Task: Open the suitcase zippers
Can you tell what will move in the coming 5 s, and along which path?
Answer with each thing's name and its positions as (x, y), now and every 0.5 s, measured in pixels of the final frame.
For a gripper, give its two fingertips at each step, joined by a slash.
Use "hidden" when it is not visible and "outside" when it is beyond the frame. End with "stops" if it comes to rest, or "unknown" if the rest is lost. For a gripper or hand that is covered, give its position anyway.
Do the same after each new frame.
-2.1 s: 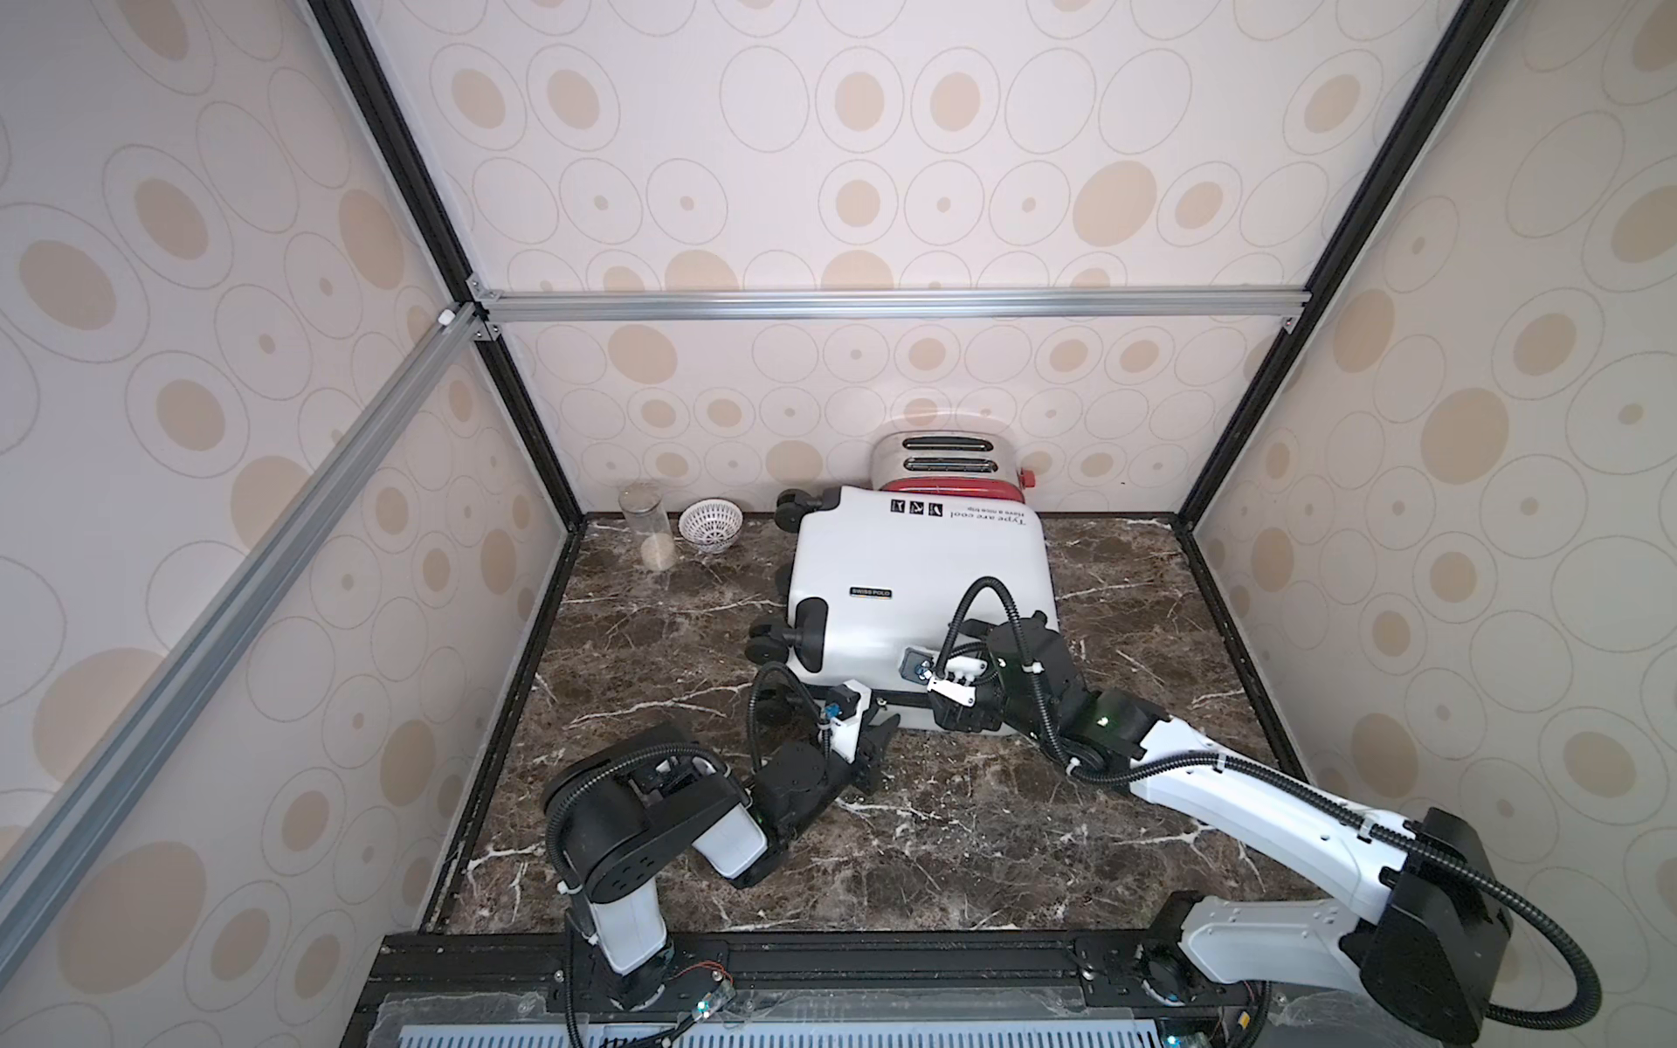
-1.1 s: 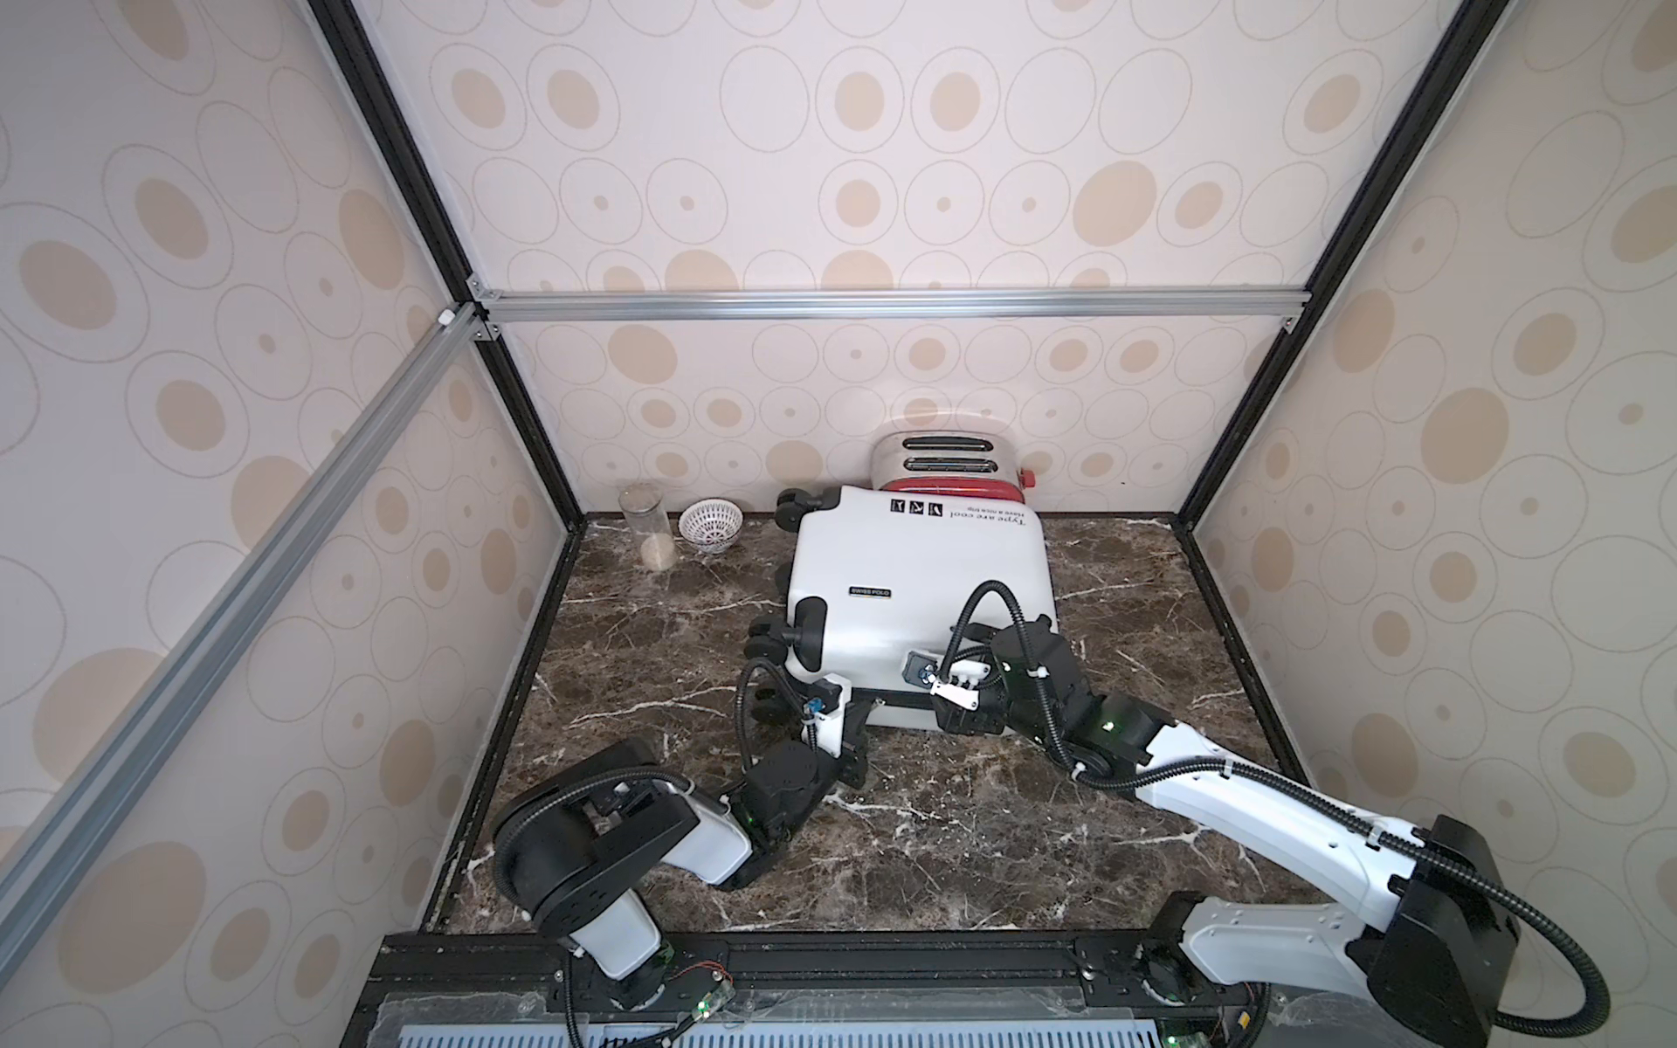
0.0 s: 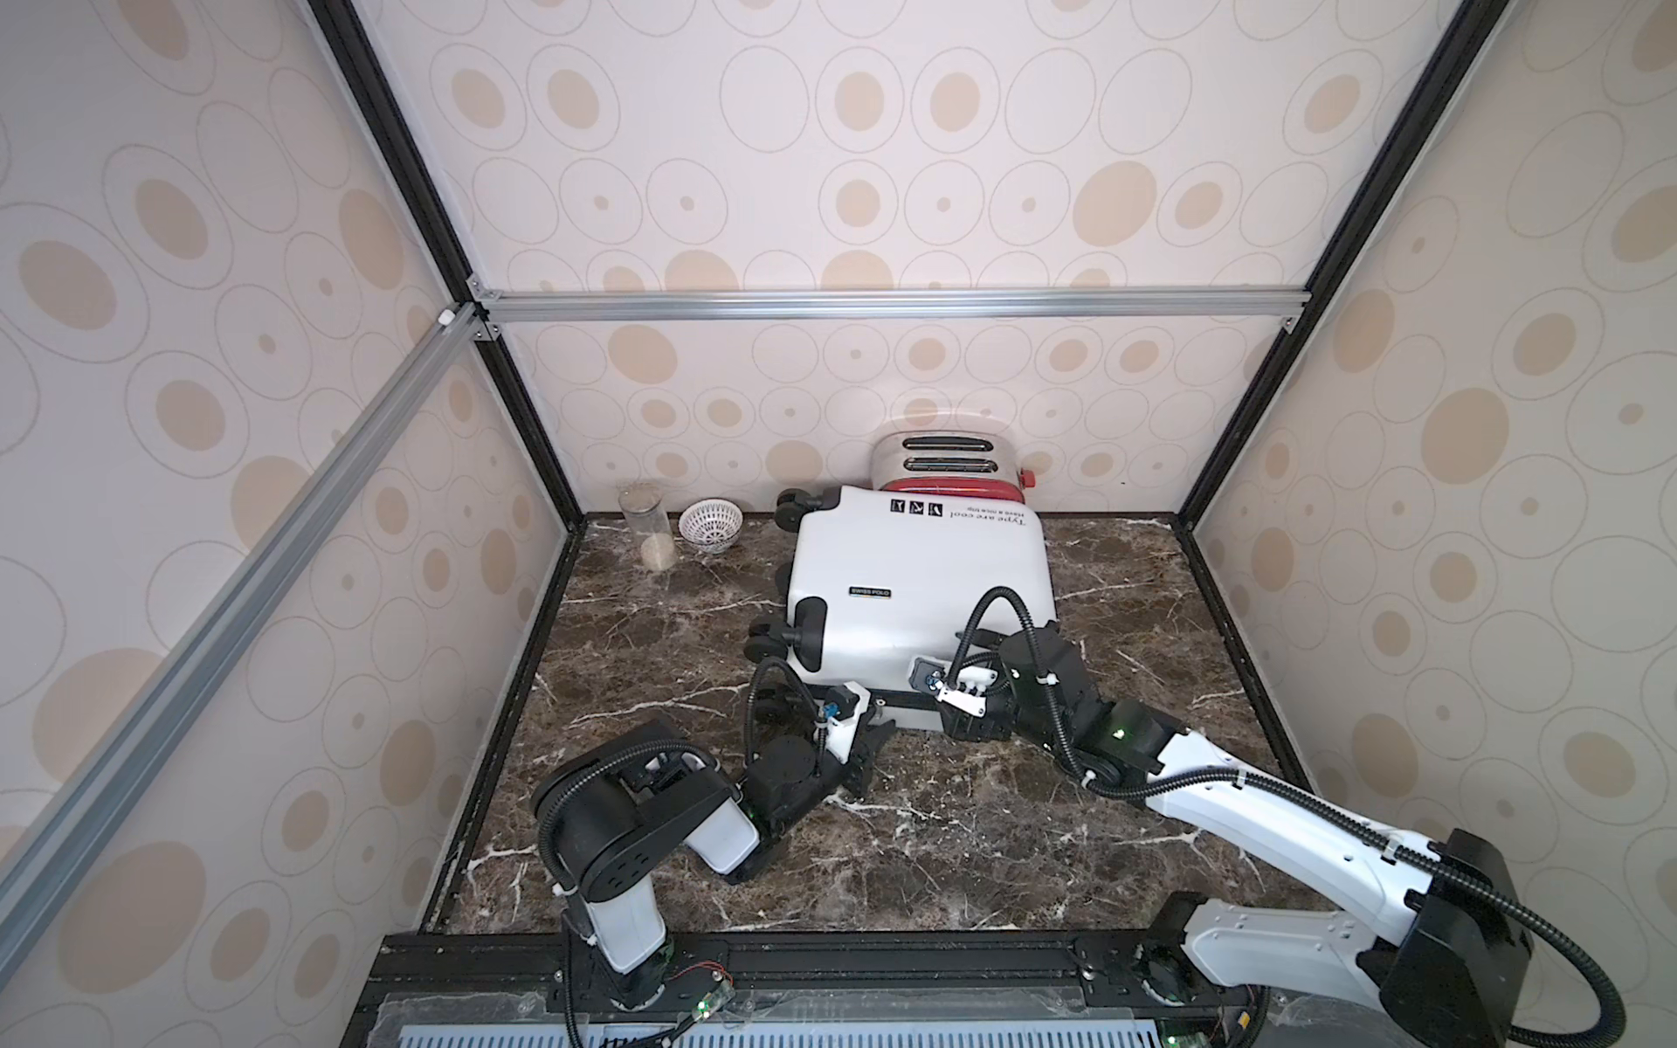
white hard-shell suitcase: (917, 610) (917, 610) (912, 610) (899, 608) (888, 608) (886, 608) (886, 608) (886, 608) (885, 608) (883, 608) (898, 612)
left gripper: (883, 707)/(894, 723) (878, 704)/(888, 714) (862, 702)/(872, 710) (836, 700)/(844, 708) (841, 700)/(849, 705) (840, 697)/(847, 703) (821, 698)/(831, 703) (825, 702)/(836, 710) (832, 696)/(842, 704) (825, 694)/(833, 700) (850, 702)/(858, 707)

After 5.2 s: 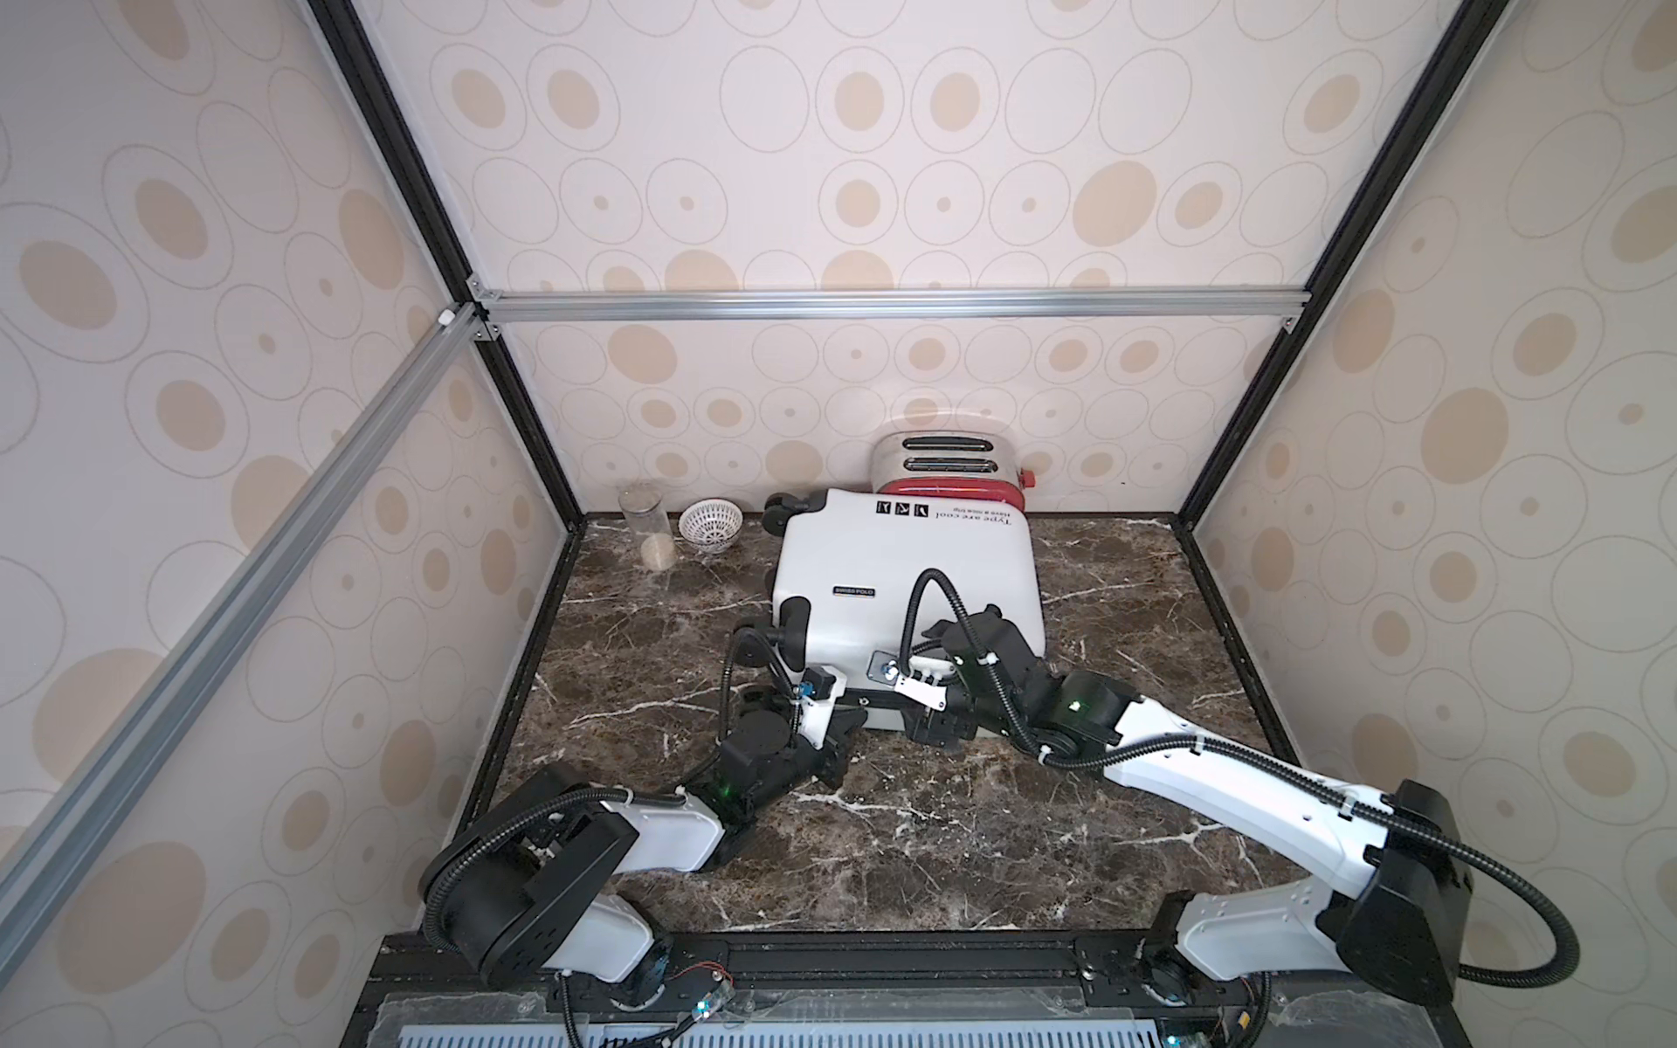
white hard-shell suitcase: (904, 613) (904, 613) (893, 611) (881, 609) (874, 609) (873, 610) (873, 610) (875, 611) (901, 616) (929, 618) (939, 617)
left gripper: (859, 705)/(867, 710) (841, 705)/(849, 710) (793, 692)/(801, 698) (751, 679)/(760, 684) (740, 675)/(750, 682) (744, 679)/(755, 686) (744, 679)/(755, 687) (748, 683)/(759, 691) (776, 690)/(786, 700) (801, 695)/(812, 706) (807, 698)/(817, 709)
right gripper: (899, 710)/(907, 718) (901, 697)/(909, 705) (910, 700)/(918, 708) (921, 701)/(928, 709) (861, 679)/(869, 688) (757, 646)/(765, 656) (707, 631)/(715, 641) (706, 637)/(714, 647) (729, 651)/(737, 661) (757, 659)/(765, 670) (773, 664)/(781, 674)

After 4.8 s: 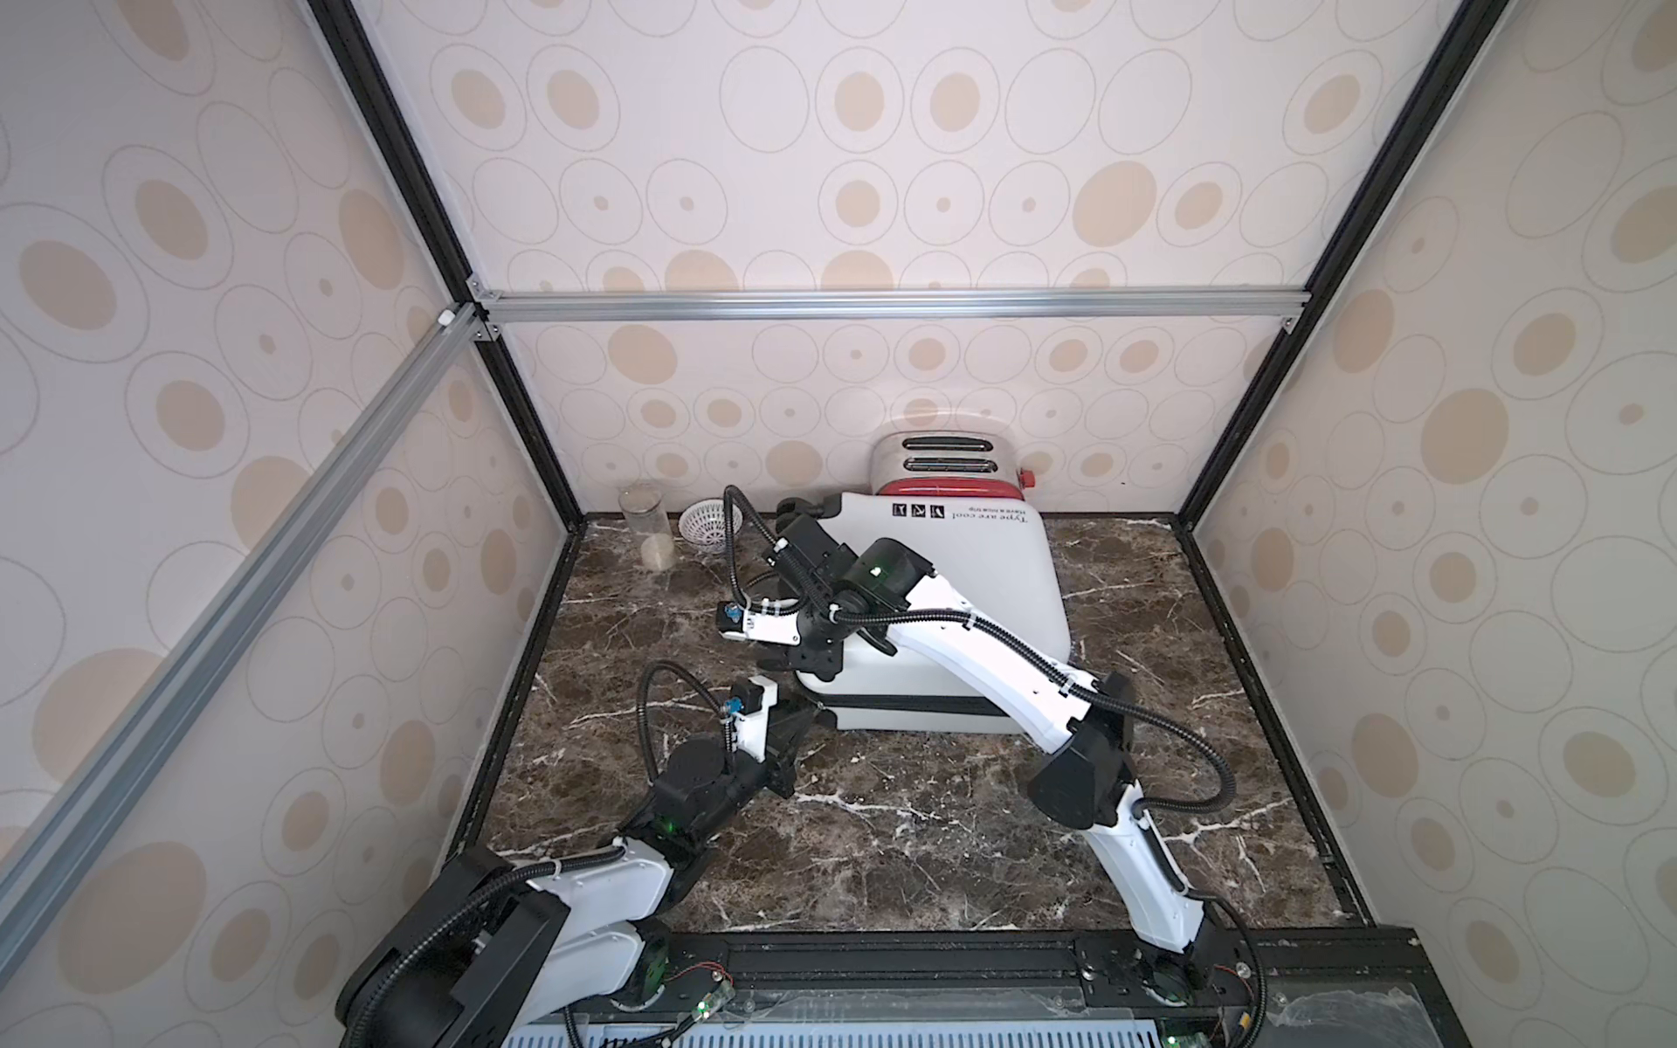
white hard-shell suitcase: (930, 613) (950, 622) (958, 631) (959, 656) (984, 665) (1026, 679) (1047, 696) stops
left gripper: (804, 697)/(815, 707) (811, 693)/(821, 704) (817, 645)/(825, 656) (798, 603)/(806, 613) (833, 590)/(841, 601) (865, 588)/(872, 600) (841, 604)/(844, 615) (880, 681)/(886, 702) (929, 778)/(929, 802) (955, 773)/(955, 802) (976, 769)/(978, 797)
right gripper: (757, 658)/(765, 668) (798, 672)/(805, 683) (846, 686)/(851, 696) (888, 691)/(906, 716) (910, 682)/(929, 713) (928, 663)/(942, 692) (943, 613)/(947, 626) (953, 610)/(952, 635) (986, 642)/(973, 674) (995, 644)/(980, 678) (1013, 642)/(989, 679)

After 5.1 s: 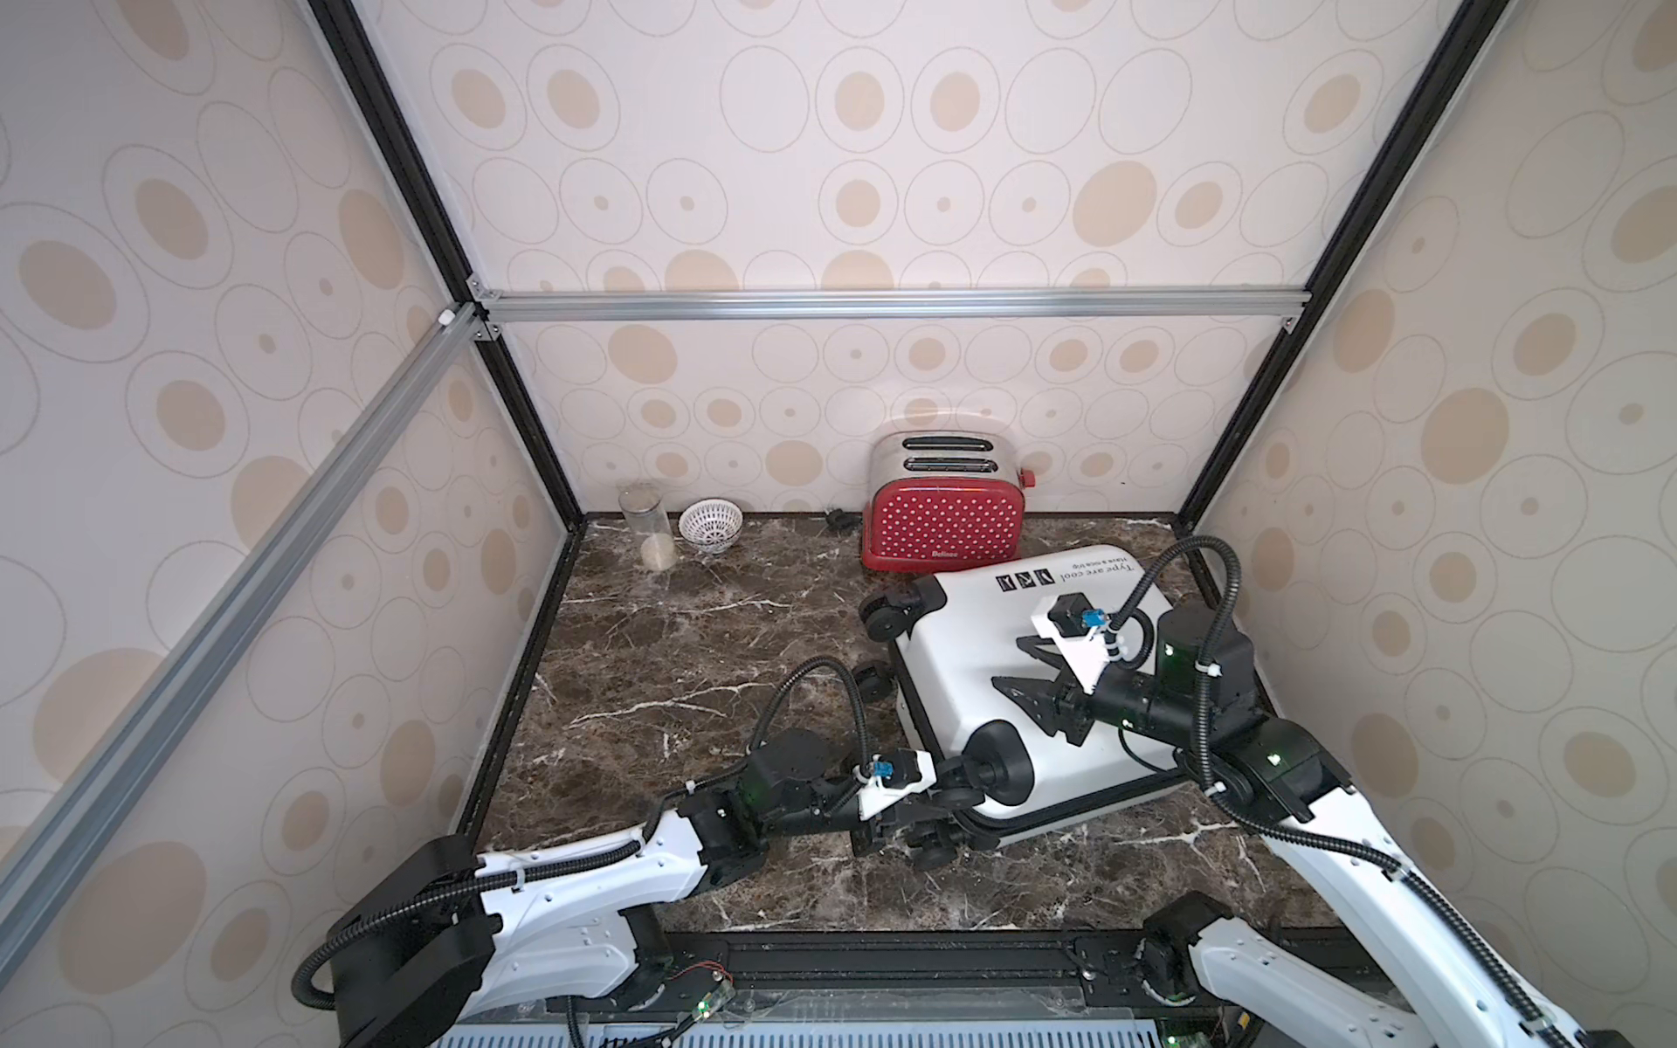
white hard-shell suitcase: (1059, 700) (1073, 680) (1052, 659) (1009, 658) (1006, 675) (994, 694) (945, 705) (880, 705) stops
left gripper: (980, 768)/(983, 796) (997, 664)/(1010, 693) (915, 540)/(928, 562) (821, 549)/(842, 560) (781, 588)/(805, 600) (738, 675)/(763, 688) (701, 717)/(727, 726) (713, 655)/(743, 638) (677, 659)/(702, 651) (668, 664)/(687, 656) (666, 650)/(687, 642)
right gripper: (1017, 642)/(990, 679) (1083, 647)/(1049, 701) (1063, 674)/(1036, 700) (1073, 666)/(1052, 682) (1022, 654)/(1005, 669) (981, 672)/(976, 692) (952, 660)/(955, 689) (946, 618)/(955, 660) (1066, 652)/(1065, 688) stops

